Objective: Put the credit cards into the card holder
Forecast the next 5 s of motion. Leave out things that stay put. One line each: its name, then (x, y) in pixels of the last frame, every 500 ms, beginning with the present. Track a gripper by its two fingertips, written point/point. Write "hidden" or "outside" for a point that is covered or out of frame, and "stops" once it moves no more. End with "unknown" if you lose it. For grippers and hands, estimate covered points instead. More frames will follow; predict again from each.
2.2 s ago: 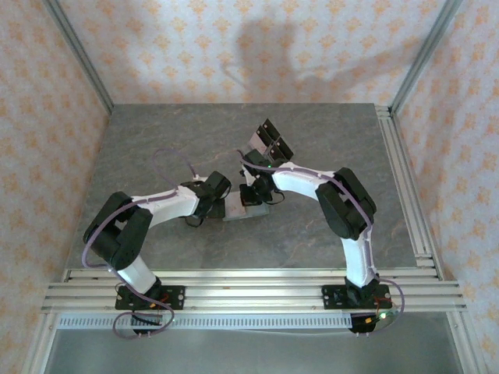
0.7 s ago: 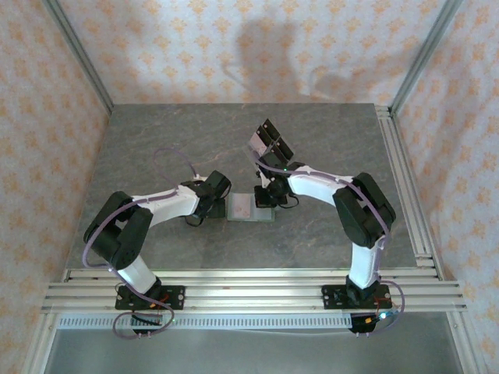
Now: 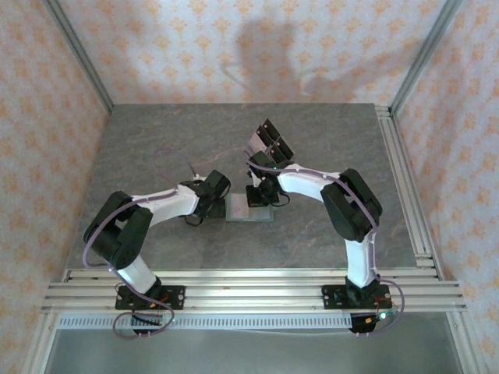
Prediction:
robot's left gripper: (189, 209)/(216, 209) (189, 209)/(216, 210) (188, 210)/(215, 210) (191, 207)/(219, 207) (199, 208)/(226, 210) (201, 209)/(228, 210) (199, 209)/(226, 210) (210, 207)/(237, 209) (218, 209)/(245, 212) (217, 214)/(243, 217) (217, 214)/(243, 217)
robot's right gripper: (253, 205)/(253, 205) (244, 203)/(244, 203) (241, 198)/(248, 197) (251, 194)/(261, 192) (252, 199)/(263, 196) (252, 203)/(261, 201) (247, 204)/(255, 204) (246, 204)/(253, 204) (246, 205)/(253, 204) (245, 204)/(253, 204) (247, 191)/(258, 191)

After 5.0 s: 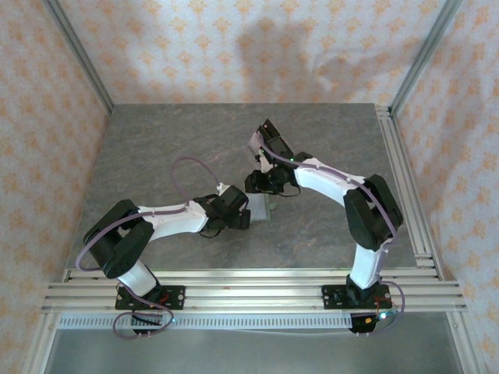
robot's left gripper: (217, 214)/(243, 217) (217, 214)/(243, 217) (217, 214)/(243, 217) (202, 199)/(230, 199) (183, 203)/(212, 200) (184, 205)/(213, 202) (195, 198)/(223, 195) (200, 199)/(228, 196) stops
robot's right gripper: (247, 191)/(258, 191) (252, 200)/(262, 202) (249, 203)/(258, 205) (235, 199)/(245, 201) (224, 203)/(234, 204) (225, 166)/(236, 168) (252, 135)/(261, 134) (259, 143)/(266, 141) (257, 142)/(264, 140) stops

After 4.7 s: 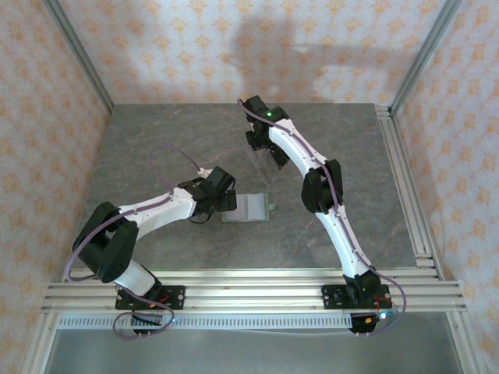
pink credit card: hidden hidden hidden hidden hidden hidden (248, 127) (257, 173) (256, 189) (253, 196) (251, 203)
robot's right gripper: (257, 145)/(263, 143) (256, 144)/(262, 142) (256, 144)/(261, 142) (255, 144)/(260, 142) (258, 141)/(258, 141) (254, 140)/(254, 140) (249, 124)/(249, 124) (262, 173)/(262, 173) (260, 196)/(260, 196) (258, 197)/(258, 197) (256, 206)/(256, 206)

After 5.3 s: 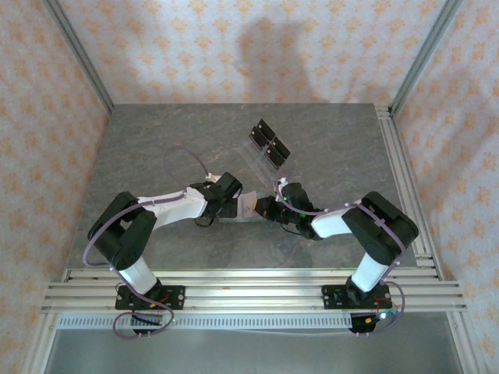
pink credit card: (249, 204) (247, 205) (246, 205) (244, 206) (244, 206) (243, 206) (242, 206) stops
robot's left gripper: (201, 206)/(228, 208) (201, 207)/(228, 208) (199, 208)/(226, 209) (199, 208)/(226, 209) (198, 208)/(225, 209) (198, 209)/(225, 209) (198, 209)/(225, 209) (198, 209)/(225, 209) (198, 209)/(225, 210) (196, 210)/(223, 210) (188, 207)/(216, 206)
robot's right gripper: (254, 205)/(254, 205) (252, 206)/(252, 206) (250, 206)/(250, 206) (249, 206)/(249, 206) (250, 207)/(250, 207) (246, 206)/(246, 206) (246, 208)/(246, 208) (243, 209)/(243, 209) (239, 207)/(245, 210) (240, 202)/(249, 205) (249, 201)/(249, 201)

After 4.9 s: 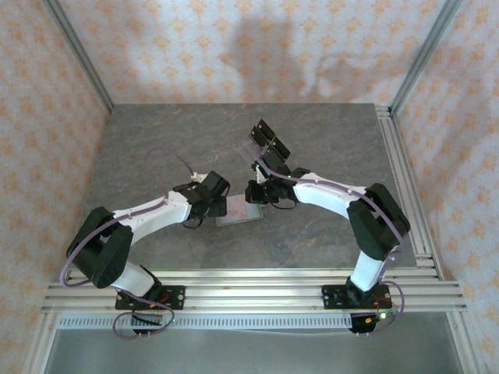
robot's left gripper: (190, 206)/(218, 205) (184, 214)/(212, 214) stops
robot's right gripper: (247, 198)/(248, 198) (251, 207)/(251, 207) (249, 207)/(249, 207) (243, 208)/(243, 208) (237, 208)/(237, 208) (246, 206)/(246, 206) (255, 209)/(255, 209) (249, 203)/(249, 203) (246, 209)/(246, 209) stops

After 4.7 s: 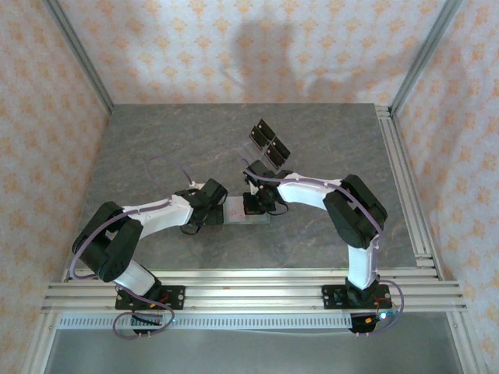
green card holder: (247, 210) (243, 210) (243, 210) (242, 210) (242, 210) (243, 210) (243, 210) (245, 210) (254, 214) (267, 223) (272, 228)
robot's left gripper: (187, 216)/(214, 215) (187, 216)/(214, 215) (187, 213)/(215, 212) (187, 197)/(216, 196) (199, 190)/(226, 189) (216, 193)/(240, 189) (219, 197)/(242, 193) (227, 195)/(248, 190) (239, 195)/(260, 191) (267, 197)/(288, 195) (279, 214)/(301, 214)
robot's right gripper: (248, 212)/(248, 212) (243, 212)/(243, 212) (242, 208)/(247, 208) (255, 213)/(260, 213) (258, 214)/(263, 214) (257, 213)/(261, 213) (257, 213)/(261, 213) (257, 213)/(261, 213) (275, 199)/(280, 199) (303, 206)/(308, 208) (304, 222)/(311, 224)

